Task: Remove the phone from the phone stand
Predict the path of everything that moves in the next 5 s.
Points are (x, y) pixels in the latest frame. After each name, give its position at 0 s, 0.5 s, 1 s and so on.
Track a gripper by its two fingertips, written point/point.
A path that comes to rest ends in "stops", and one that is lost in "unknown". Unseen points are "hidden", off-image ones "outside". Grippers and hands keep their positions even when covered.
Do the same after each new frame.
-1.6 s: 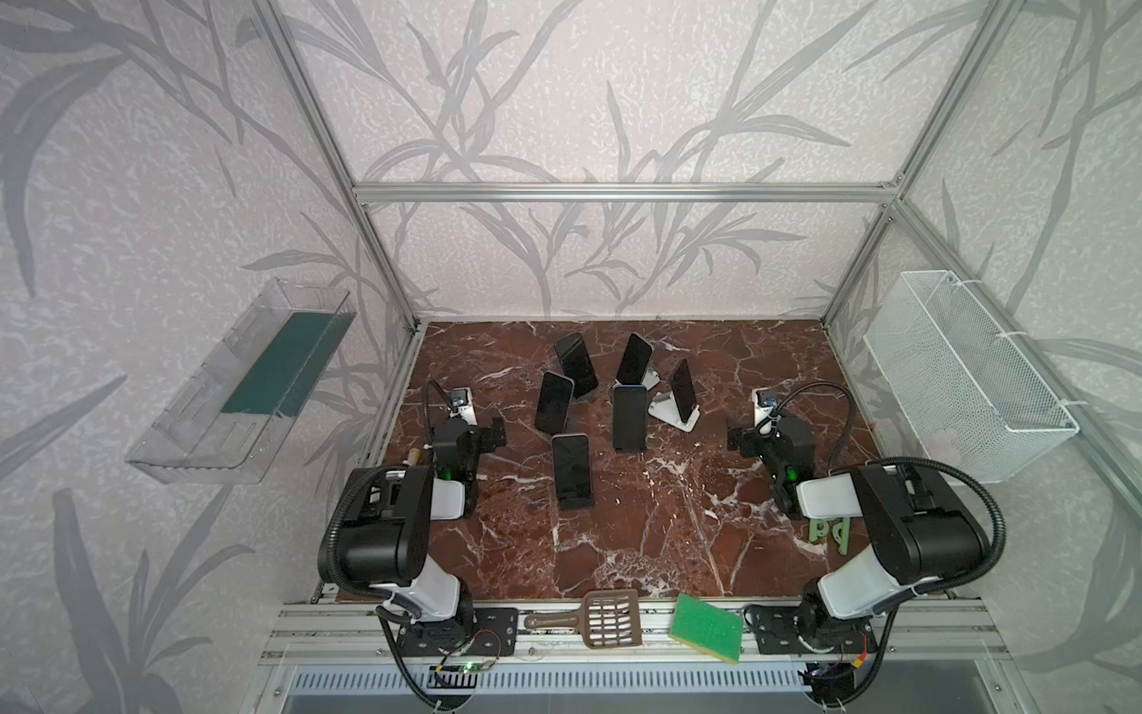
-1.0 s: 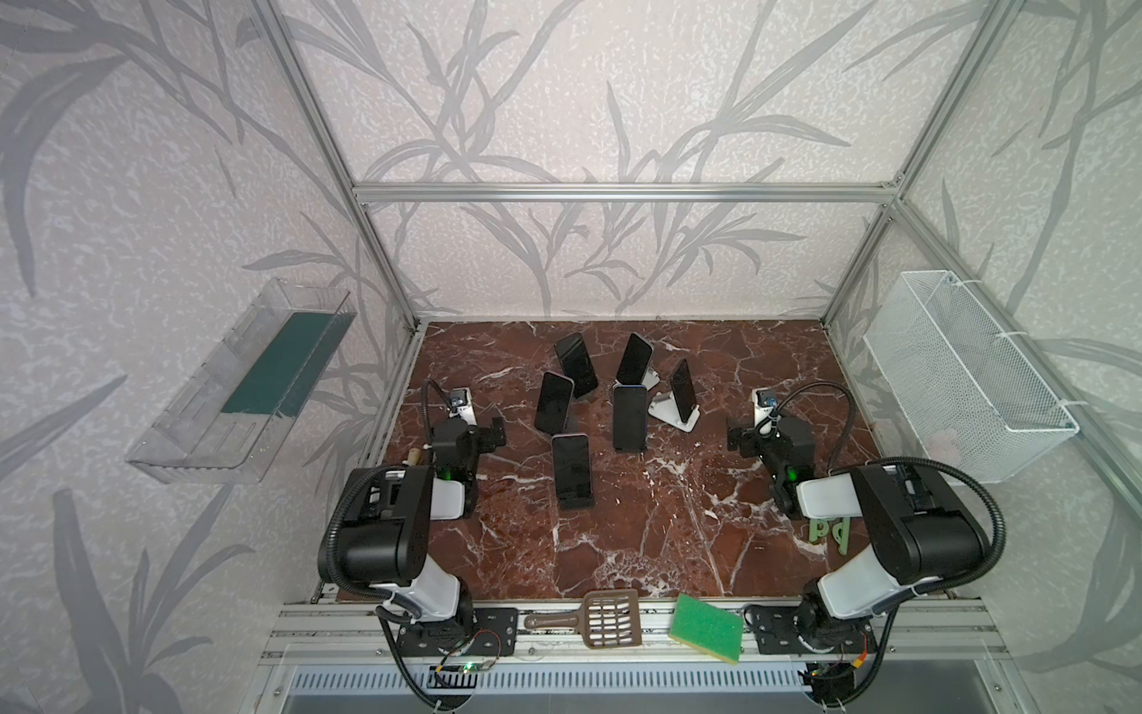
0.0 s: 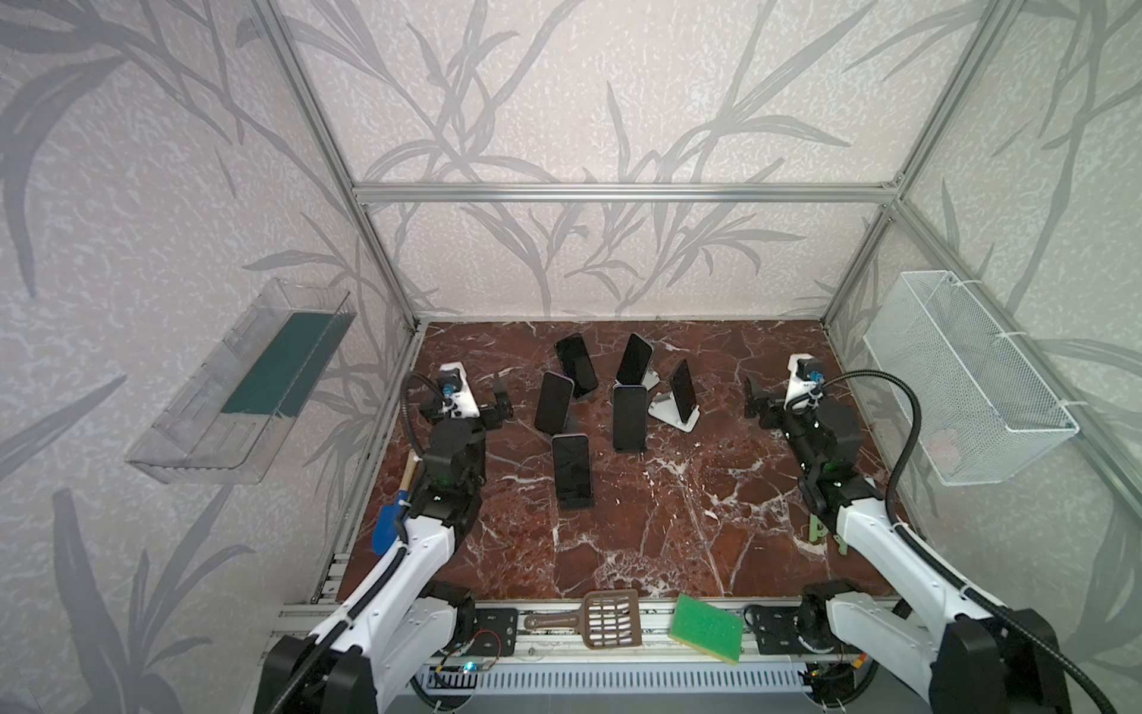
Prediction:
left gripper: (512, 414)/(505, 393) (529, 420)/(523, 399) (546, 426)/(542, 405) (560, 430)/(557, 411) (560, 431)/(556, 411) (558, 433)/(555, 413) stops
right gripper: (744, 412)/(746, 384) (695, 413)/(697, 385) (646, 414)/(649, 386) (606, 415)/(611, 388) (605, 417)/(619, 394) (605, 414)/(635, 403) (607, 414)/(643, 409) stops

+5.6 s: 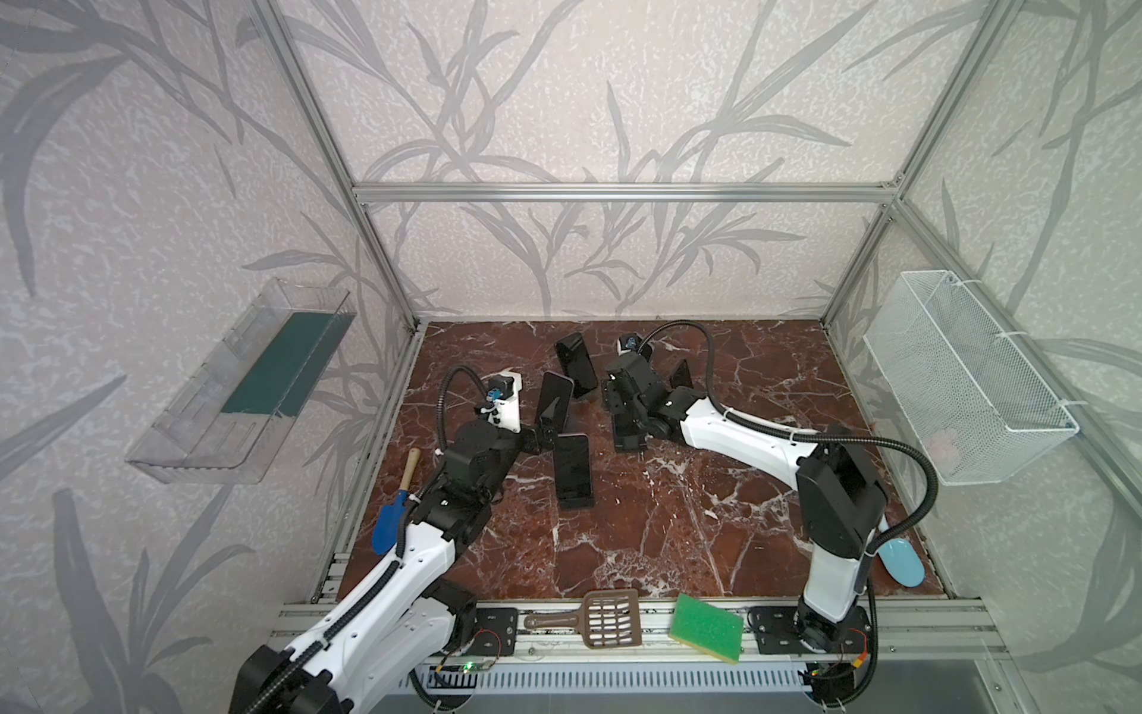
black phone with blue edge: (626, 409) (653, 443) (680, 477) (683, 491) (684, 500) stops
left gripper: (551, 437)/(548, 418) (551, 447)/(547, 428) (551, 457)/(546, 437) stops
right gripper: (608, 407)/(644, 407) (633, 440)/(670, 438) (658, 473)/(696, 469) (662, 484)/(701, 481) (663, 491)/(702, 489) stops

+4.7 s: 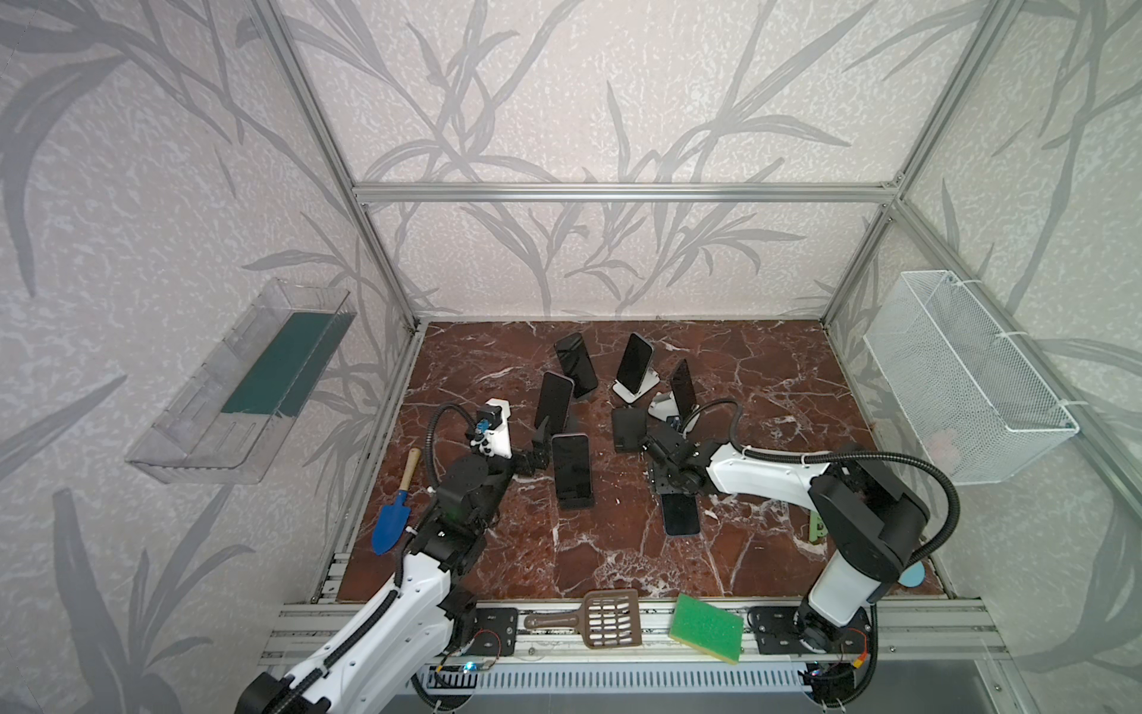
black phone stand: (628, 428) (628, 428) (628, 428) (628, 428) (628, 428) (628, 428) (627, 426) (618, 416) (626, 400) (647, 375) (725, 368)
left gripper: (548, 461)/(542, 441) (548, 461)/(543, 441) (549, 461)/(544, 441) (551, 443)/(546, 424) stops
right gripper: (657, 491)/(696, 489) (657, 492)/(700, 490) (655, 483)/(701, 481) (638, 446)/(653, 426) (614, 439)/(641, 432) (610, 435)/(639, 432) (610, 431)/(637, 429) (603, 423)/(628, 421) (613, 409)/(633, 402) (639, 385)/(648, 367) (718, 379)/(722, 359)

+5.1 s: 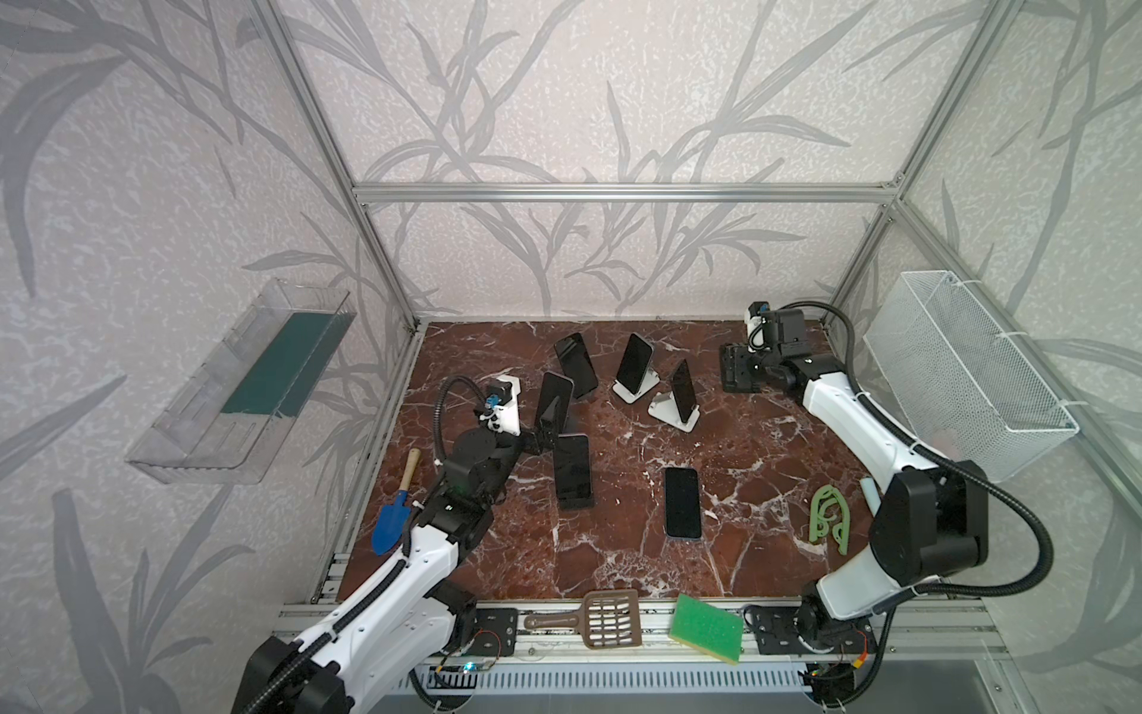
black phone stand: (737, 368) (724, 387) stops
right gripper: (730, 378)/(733, 359) (717, 396)/(721, 378) (716, 401)/(719, 383) (719, 388)/(719, 365) (712, 384)/(708, 358) (688, 396)/(682, 373) (680, 400)/(670, 380) (682, 399)/(672, 380) stops

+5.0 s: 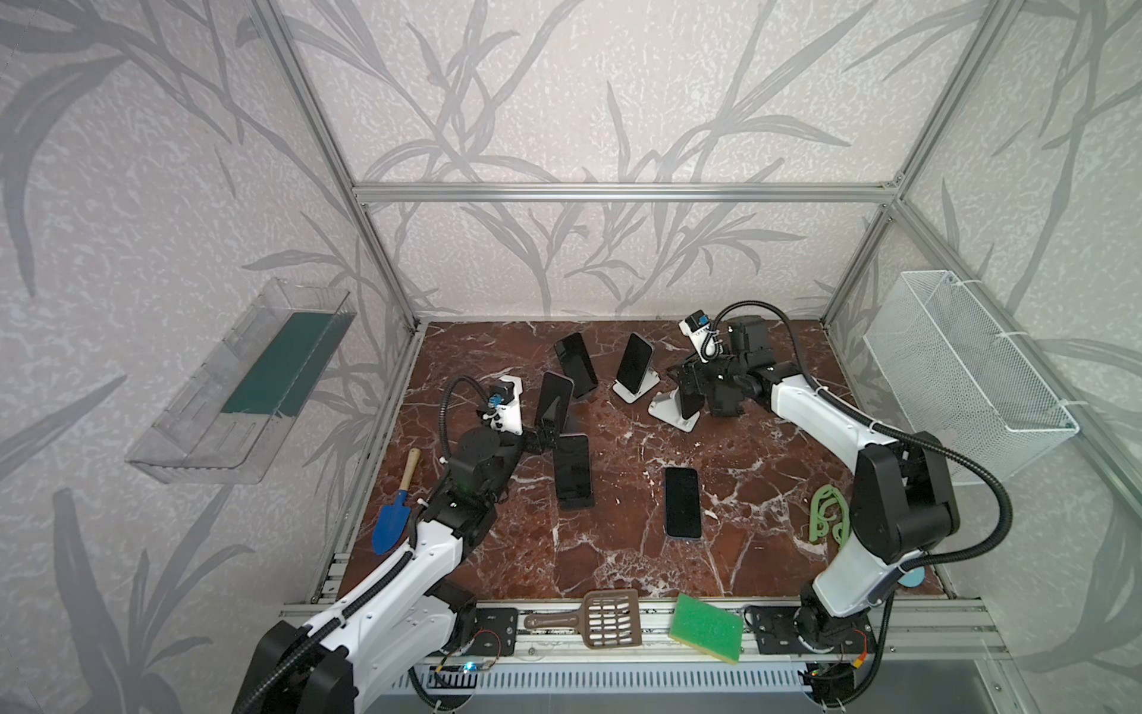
black phone: (691, 387) (699, 407) (715, 451) (721, 478) (721, 496) (722, 507) (719, 507) (728, 507) (730, 507) (724, 502) (723, 500)
right gripper: (689, 394)/(678, 375) (692, 412)/(685, 389) (702, 446)/(724, 439) (703, 467)/(738, 466) (701, 480)/(739, 480) (703, 493)/(740, 493) (699, 493)/(737, 493) (708, 494)/(746, 494) (708, 493)/(746, 493) stops

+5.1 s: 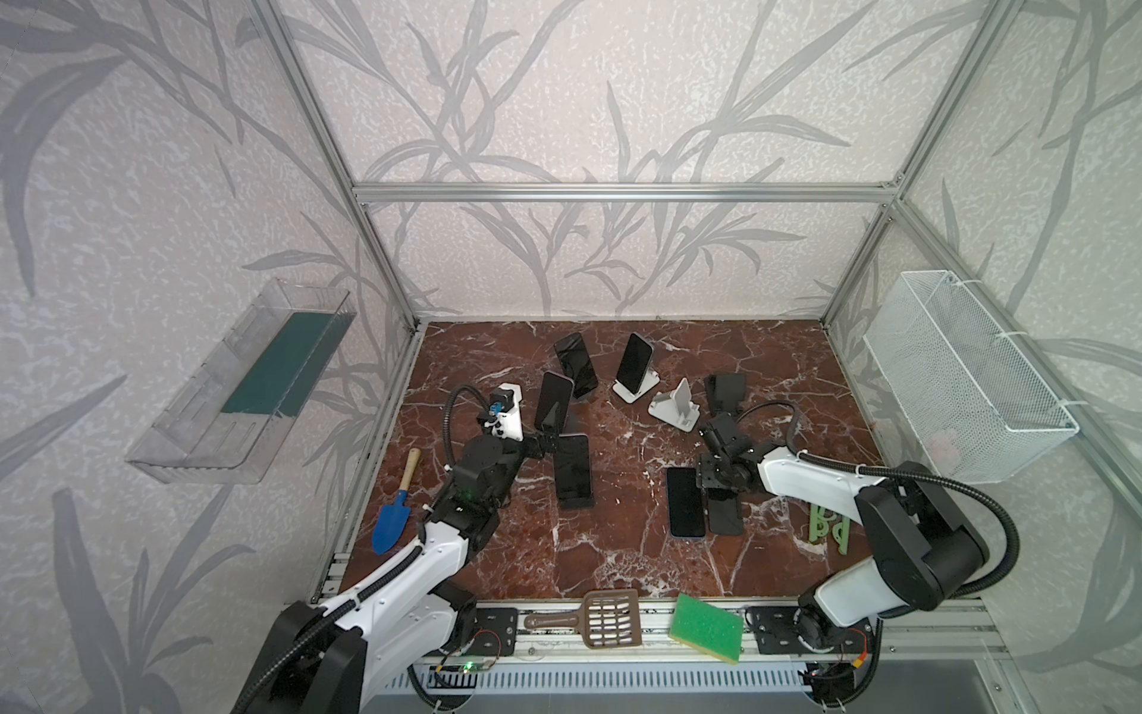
right gripper: (701, 487)/(740, 487) (701, 485)/(740, 485) (701, 483)/(740, 483) (699, 482)/(739, 482) (699, 482)/(739, 482) (699, 482)/(739, 482) (702, 485)/(742, 485) (702, 488)/(744, 488) (698, 484)/(743, 484) (696, 471)/(741, 472) (698, 446)/(705, 421)

